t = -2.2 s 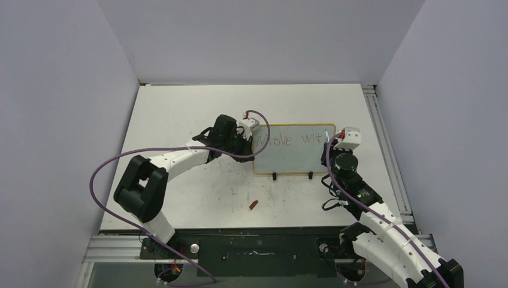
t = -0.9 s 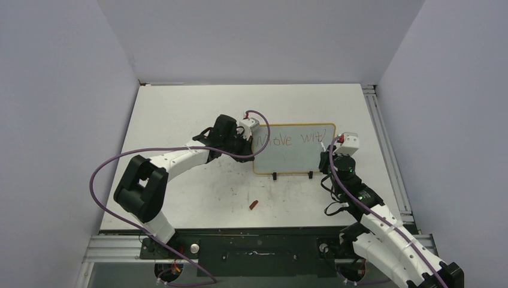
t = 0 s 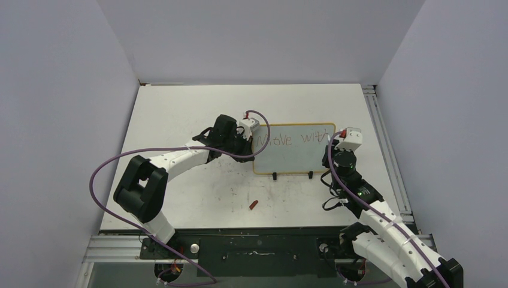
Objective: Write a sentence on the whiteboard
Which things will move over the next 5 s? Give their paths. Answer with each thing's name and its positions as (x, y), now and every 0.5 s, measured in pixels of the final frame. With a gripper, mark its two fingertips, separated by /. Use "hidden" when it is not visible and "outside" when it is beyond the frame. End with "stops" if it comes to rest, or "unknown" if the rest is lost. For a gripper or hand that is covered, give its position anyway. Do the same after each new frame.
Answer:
white marker pen: (330, 145) (331, 148) (333, 152) (334, 151) (322, 153) (301, 162) (278, 175) (268, 176) (267, 171) stops
robot's right gripper: (329, 146)/(333, 147) (329, 148)/(333, 149) (331, 156)/(334, 156) (332, 151)/(336, 152) (319, 155)/(323, 155) (303, 163)/(306, 162) (275, 178)/(278, 177) (267, 176)/(270, 175) (266, 171)/(270, 170) stops

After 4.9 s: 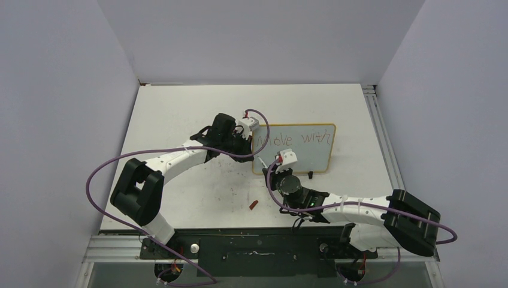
robot's right gripper: (265, 168)/(268, 167) (264, 170)/(267, 169) (264, 180)/(267, 179) (264, 174)/(267, 173) (267, 168)/(270, 167) (265, 168)/(268, 167) (265, 165)/(268, 164) (265, 164)/(269, 163) (268, 165)/(271, 165) (267, 169)/(270, 168) (263, 171)/(266, 170)

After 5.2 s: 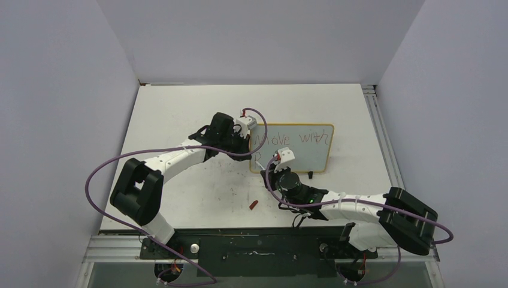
white marker pen: (264, 170) (267, 166) (268, 170) (269, 171) (269, 172) (270, 173) (271, 175) stops
robot's right gripper: (262, 171)/(265, 170) (264, 168)/(267, 167) (266, 171)/(269, 170) (268, 172)/(271, 171) (268, 172)/(271, 171) (269, 175)/(272, 174) stops

